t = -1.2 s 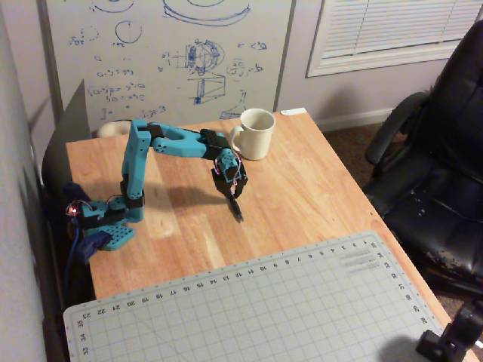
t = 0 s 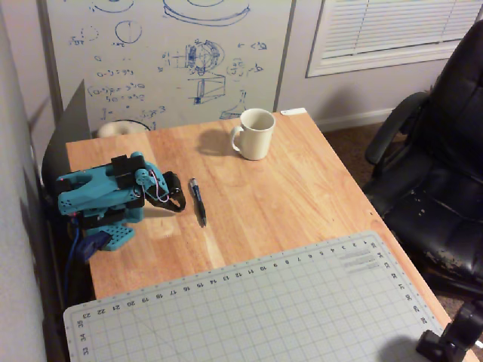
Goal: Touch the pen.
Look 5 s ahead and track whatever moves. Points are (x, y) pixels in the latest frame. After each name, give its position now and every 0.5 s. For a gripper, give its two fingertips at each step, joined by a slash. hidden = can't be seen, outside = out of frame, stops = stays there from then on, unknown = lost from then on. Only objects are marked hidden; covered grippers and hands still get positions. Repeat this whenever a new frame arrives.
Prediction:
robot gripper: (179, 211)/(183, 208) (179, 211)/(183, 208) (179, 211)/(183, 208) (180, 210)/(183, 207) (184, 202)/(188, 199) (189, 195)/(192, 192) (194, 193)/(197, 190) (198, 200)/(202, 198) (200, 205)/(205, 203) (204, 207)/(209, 204) (208, 206)/(213, 204)

